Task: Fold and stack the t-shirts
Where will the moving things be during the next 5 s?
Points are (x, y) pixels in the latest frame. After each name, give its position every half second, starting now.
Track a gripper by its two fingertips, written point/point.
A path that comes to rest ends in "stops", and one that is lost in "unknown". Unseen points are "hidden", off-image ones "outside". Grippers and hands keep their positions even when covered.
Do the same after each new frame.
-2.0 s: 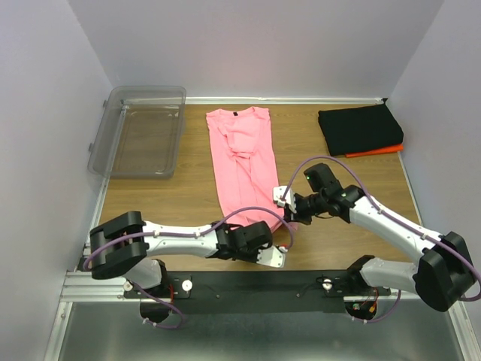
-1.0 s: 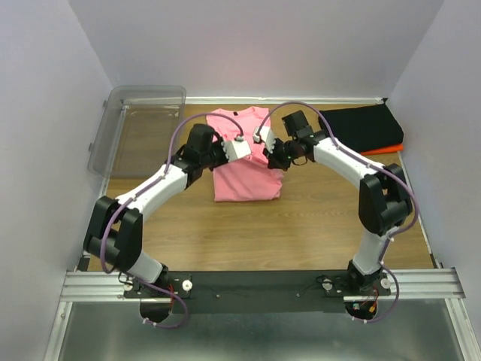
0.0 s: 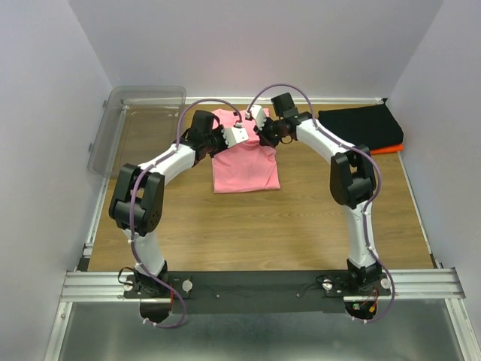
pink t-shirt: (243, 151) (243, 151) (243, 150) (242, 149) (242, 149) (243, 150) (245, 151) (245, 151) (245, 151) (253, 170) (259, 196)
robot's left gripper: (222, 143)/(222, 143) (220, 144)/(220, 144) (200, 122)/(211, 140) (229, 174)/(227, 191) (228, 185)/(225, 198) (224, 188)/(224, 188) (225, 182)/(223, 192) (228, 189)/(226, 199) (232, 190)/(232, 190) (243, 216)/(243, 216) (249, 237)/(249, 237)
robot's right gripper: (260, 144)/(260, 144) (259, 140)/(259, 140) (270, 147)/(276, 134) (279, 194)/(276, 178) (273, 193)/(272, 182) (274, 185)/(274, 185) (281, 193)/(280, 181) (280, 191)/(279, 181) (279, 189)/(279, 186) (293, 208)/(293, 208) (302, 213)/(302, 213)

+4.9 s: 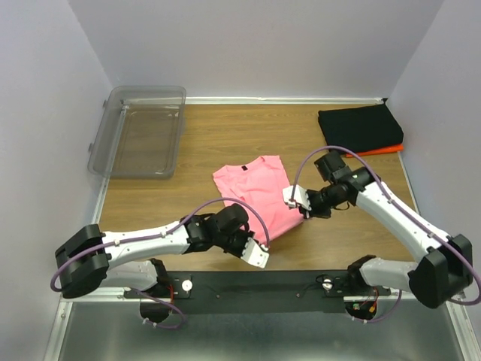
pink t-shirt: (259, 198) (259, 188) (252, 175) (248, 169) (247, 167) (249, 167) (252, 167) (253, 167) (253, 167) (243, 168) (246, 170)
robot's left gripper: (251, 247)/(251, 247) (232, 173)/(232, 173) (222, 159)/(222, 159) (220, 153)/(220, 153) (198, 125)/(208, 141) (216, 127)/(228, 131) (228, 174)/(235, 174) (222, 180)/(231, 180) (184, 154)/(199, 156) (183, 168)/(197, 170) (195, 185)/(206, 185)
robot's right gripper: (304, 217)/(304, 217) (276, 158)/(276, 158) (265, 144)/(265, 144) (265, 140)/(265, 140) (266, 134)/(274, 125) (250, 149)/(251, 148) (247, 166)/(251, 165) (262, 162)/(271, 157) (274, 167)/(291, 167) (258, 170)/(271, 171) (265, 174)/(265, 174)

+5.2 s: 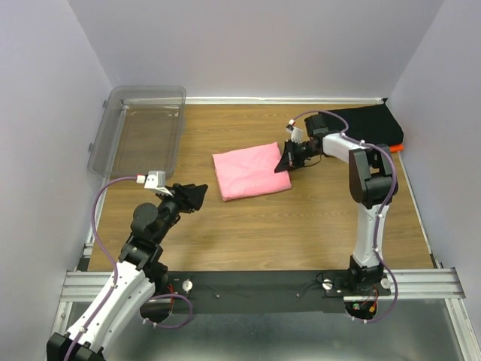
pink t-shirt: (251, 171) (278, 155) (300, 139) (316, 127) (328, 120) (333, 119) (336, 117) (343, 115) (352, 118) (351, 126) (355, 128)
robot's right gripper: (275, 172)/(275, 172) (295, 149)/(295, 149) (317, 120)/(317, 120) (327, 107)/(327, 107) (339, 103)/(339, 103) (345, 99)/(345, 99) (349, 99)/(349, 99) (354, 95)/(354, 95) (368, 99)/(368, 99) (367, 111)/(368, 110) (377, 120)/(380, 119)

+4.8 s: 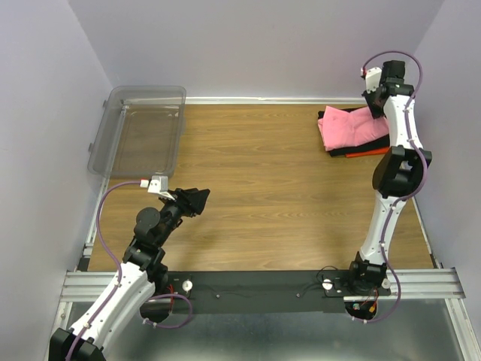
robot's left gripper: (197, 188)/(208, 189) (198, 188)/(208, 189) (198, 188)/(208, 189) (198, 184)/(209, 186) (201, 181)/(212, 184) (200, 181)/(212, 183) (201, 180)/(212, 183) (201, 180)/(212, 183) (201, 180)/(212, 183) (202, 172)/(214, 174) (204, 168)/(216, 170)
robot's right gripper: (374, 116)/(377, 115) (373, 126)/(387, 122) (369, 110)/(385, 106) (367, 106)/(385, 111) (362, 113)/(381, 113) (371, 113)/(379, 113) (377, 129)/(383, 129) (372, 131)/(381, 131) (367, 113)/(377, 112) (368, 116)/(377, 116) (363, 116)/(376, 116)

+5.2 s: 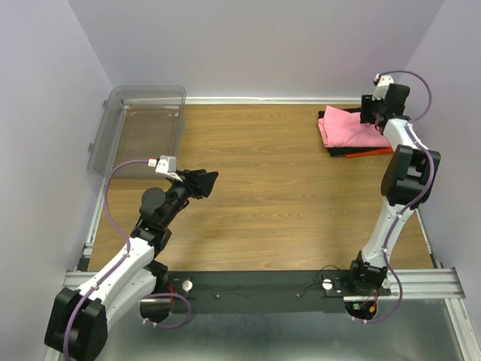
robot's left gripper: (206, 169)/(217, 171) (205, 169)/(216, 171) (205, 167)/(216, 169) (204, 164)/(216, 166) (206, 166)/(218, 168) (207, 167)/(219, 169) (221, 162)/(231, 163) (230, 166)/(238, 168) (227, 169)/(235, 171) stops
robot's right gripper: (360, 116)/(374, 115) (359, 119)/(373, 117) (359, 113)/(374, 111) (340, 107)/(354, 102) (330, 112)/(340, 109) (327, 114)/(336, 111) (323, 119)/(337, 114) (314, 129)/(327, 121) (329, 133)/(331, 131) (325, 137)/(334, 130) (325, 135)/(326, 135)

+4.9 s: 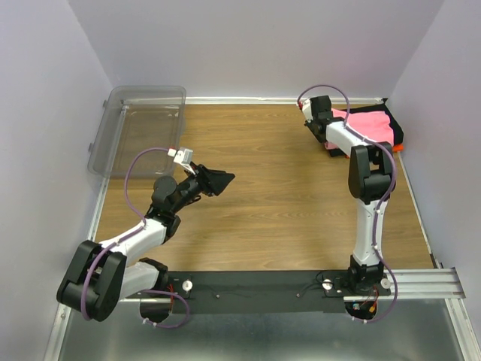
pink t-shirt: (358, 129) (358, 129) (351, 130) (350, 131) (350, 131) (350, 131) (348, 131) (346, 132) stops
robot's left gripper: (226, 171)/(234, 173) (226, 172)/(234, 174) (226, 172)/(234, 175) (233, 172)/(240, 173) (233, 175)/(240, 177) (233, 177)/(240, 178) (234, 176)/(241, 178) (239, 175)/(245, 176) stops
robot's right gripper: (325, 136)/(327, 134) (324, 134)/(324, 134) (318, 132)/(318, 132) (307, 143)/(319, 134) (314, 161)/(324, 144) (317, 152)/(321, 145) (320, 139)/(320, 139) (321, 134)/(322, 133) (332, 132)/(347, 124) (361, 114)/(377, 116) (363, 116)/(376, 121)

